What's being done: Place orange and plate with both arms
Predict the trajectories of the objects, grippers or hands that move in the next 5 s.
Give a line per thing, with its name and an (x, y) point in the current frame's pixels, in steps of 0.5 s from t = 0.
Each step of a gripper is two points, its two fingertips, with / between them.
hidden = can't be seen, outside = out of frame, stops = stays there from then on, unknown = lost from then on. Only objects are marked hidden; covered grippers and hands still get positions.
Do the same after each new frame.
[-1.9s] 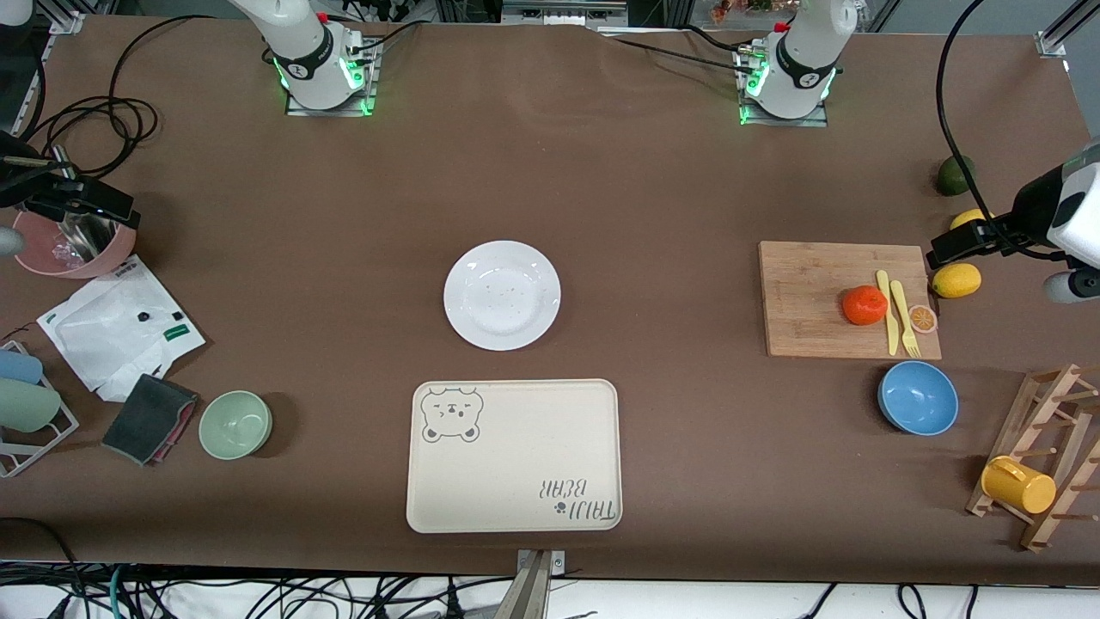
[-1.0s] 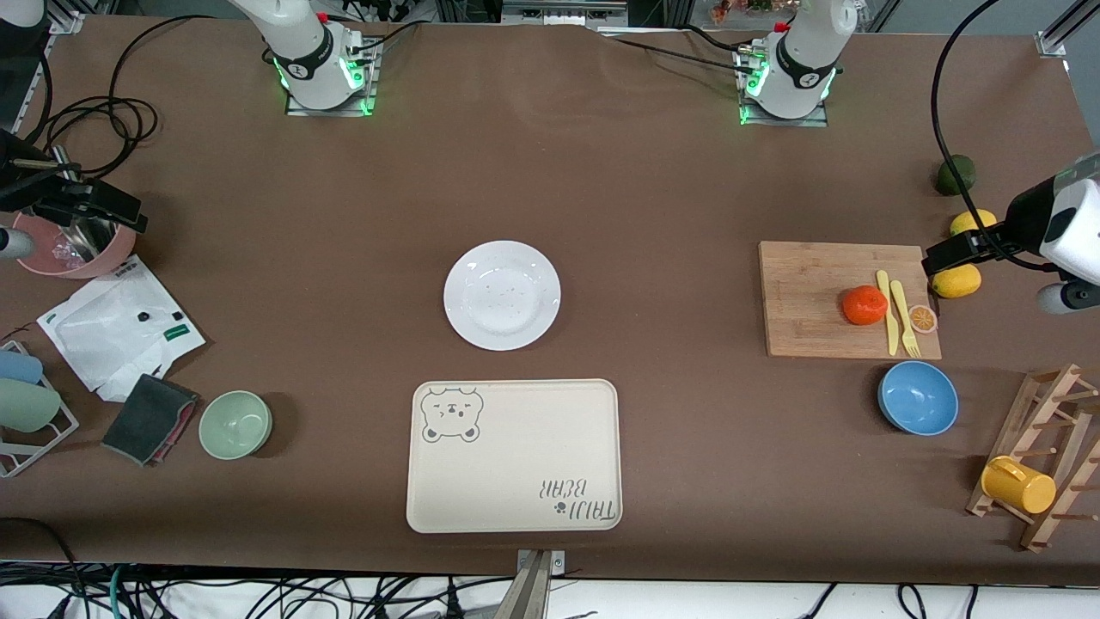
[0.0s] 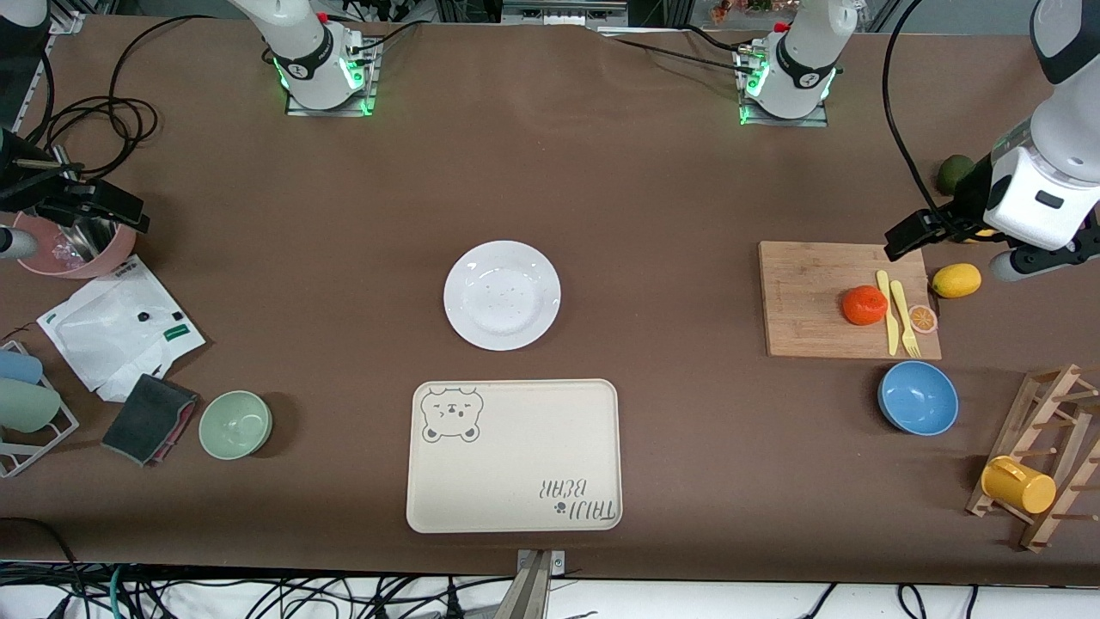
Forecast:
robot's left gripper: (890, 253)/(950, 236) (886, 251)/(946, 232) (892, 253)/(951, 233) (900, 256)/(959, 235) (899, 259)/(957, 238) (865, 281)/(919, 261) (871, 289)/(922, 270) (852, 289)/(902, 280) (848, 296)/(896, 293) (837, 303)/(884, 303) (844, 303)/(892, 304)

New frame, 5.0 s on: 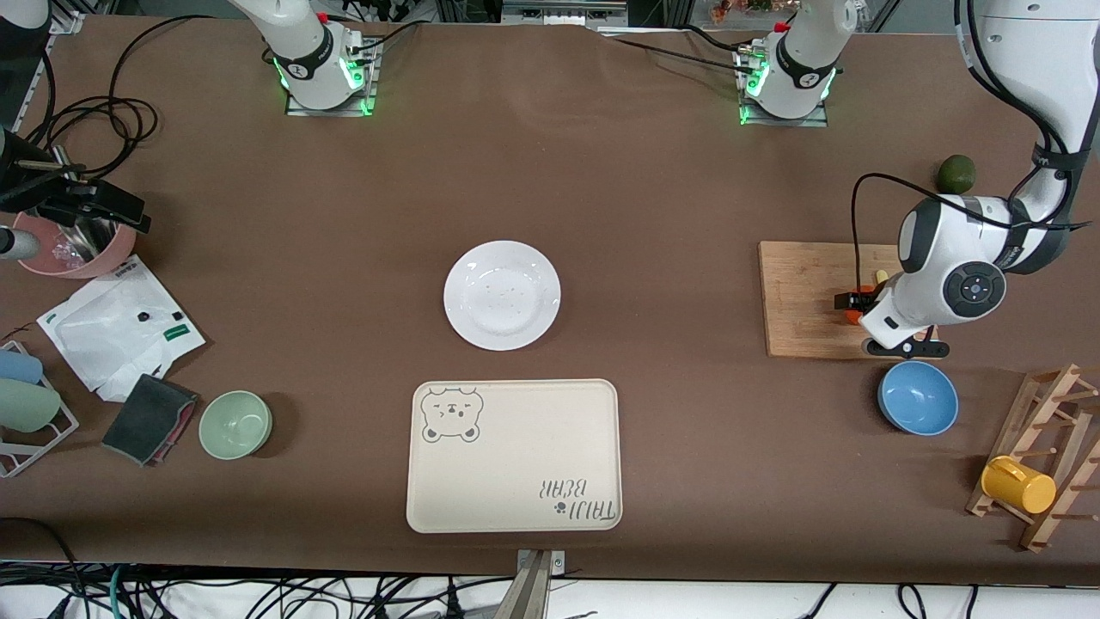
orange: (864, 304) (864, 304) (855, 305) (788, 304) (675, 293) (578, 289) (511, 288) (512, 299) stops
robot's left gripper: (844, 303)/(892, 304) (840, 304)/(886, 304) (833, 304)/(872, 306) (773, 309)/(814, 306) (652, 299)/(690, 286) (530, 289)/(565, 273) (496, 292)/(527, 275) (495, 303)/(530, 282) (523, 303)/(563, 279) (641, 311)/(691, 291) (773, 302)/(833, 293)
robot's right gripper: (78, 221)/(145, 227) (78, 221)/(145, 226) (78, 221)/(145, 226) (78, 221)/(145, 226) (78, 221)/(145, 226) (79, 221)/(146, 226) (79, 221)/(146, 226) (79, 221)/(146, 226) (86, 225)/(152, 230) (150, 245)/(215, 240) (269, 290)/(321, 282)

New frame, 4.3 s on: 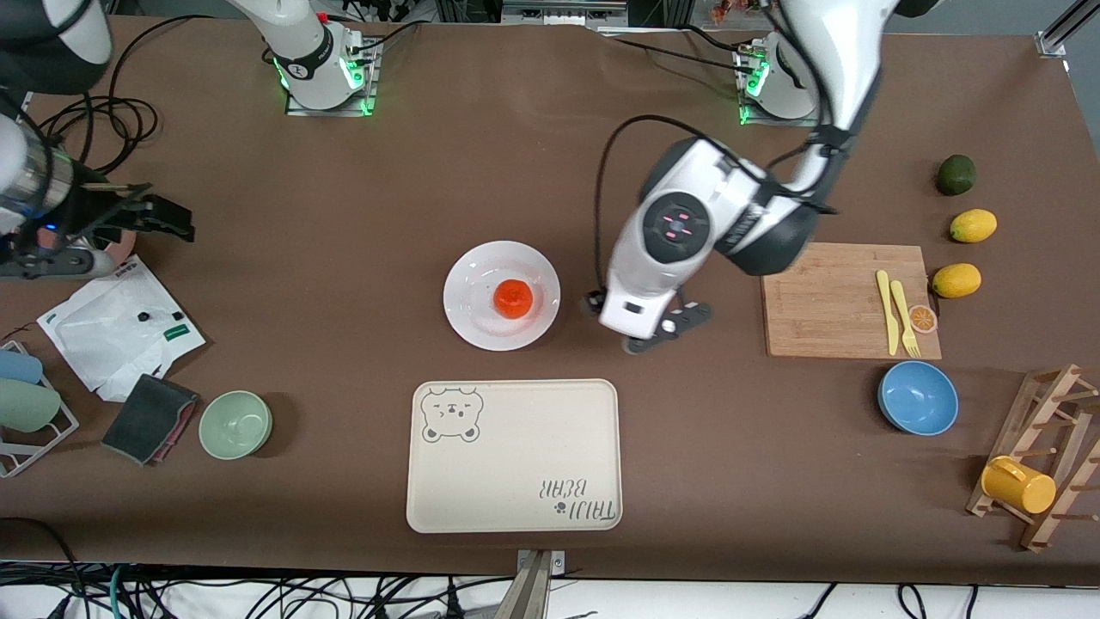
robot's left gripper: (602, 306)/(650, 284) (735, 310)/(792, 297) (857, 286)/(923, 279) (926, 251)/(997, 243) (924, 216)/(993, 207) (912, 233)/(981, 226) (905, 228)/(972, 224) stops
robot's right gripper: (126, 238)/(192, 236) (234, 278)/(289, 271) (322, 294)/(366, 289) (373, 281)/(410, 282) (403, 277)/(438, 277) (415, 282)/(450, 282) (425, 294)/(460, 294) (438, 298)/(468, 297) (457, 305)/(466, 304) stops

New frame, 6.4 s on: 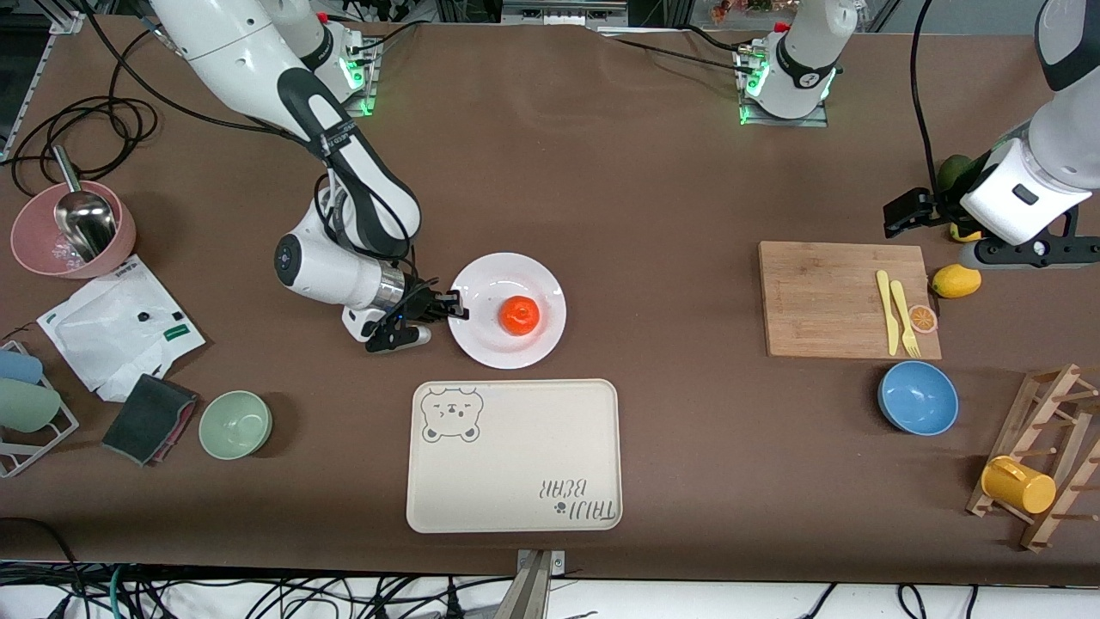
orange: (519, 315) (526, 312) (529, 307) (516, 320) (509, 385) (495, 448) (503, 460) stops
white plate: (507, 311) (507, 307) (506, 303) (493, 315) (487, 378) (475, 437) (482, 449) stops
robot's right gripper: (462, 316)/(466, 315) (464, 311)/(467, 310) (463, 309)/(465, 308) (449, 321)/(451, 320) (441, 379)/(442, 379) (430, 431)/(431, 430) (440, 444)/(441, 443) (443, 442)/(445, 442) (436, 447)/(446, 446) (416, 449)/(439, 442) (406, 460)/(431, 449)

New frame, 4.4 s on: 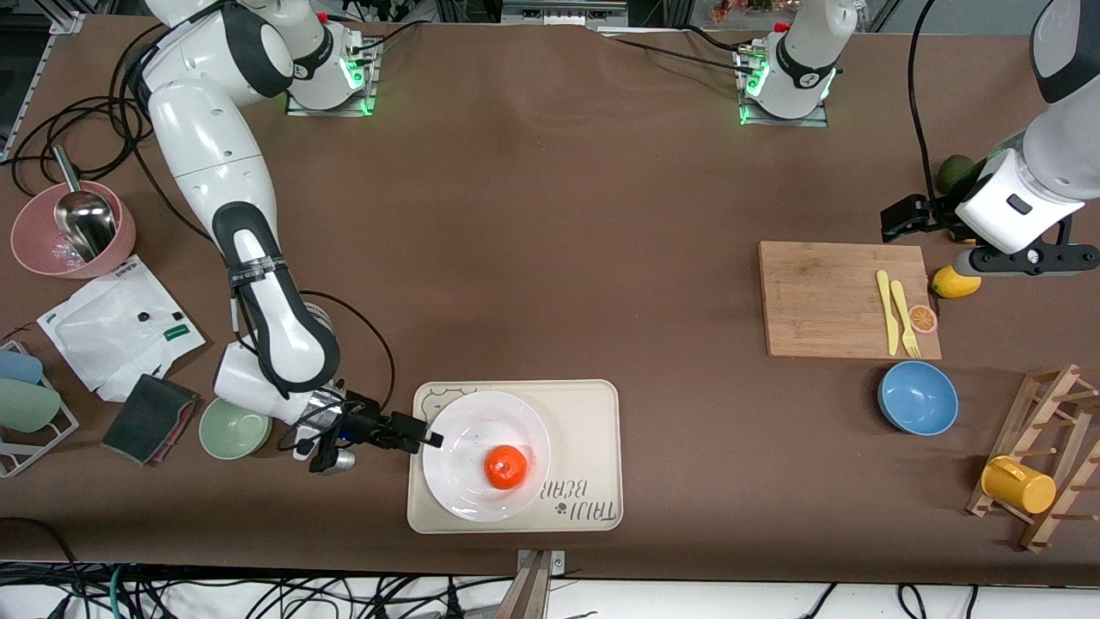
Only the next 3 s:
robot's right gripper: (418, 448)/(440, 442) (407, 458)/(432, 448) (392, 453)/(424, 432) (288, 406)/(326, 378) (241, 345)/(291, 327) (208, 290)/(265, 286) (117, 188)/(180, 190)

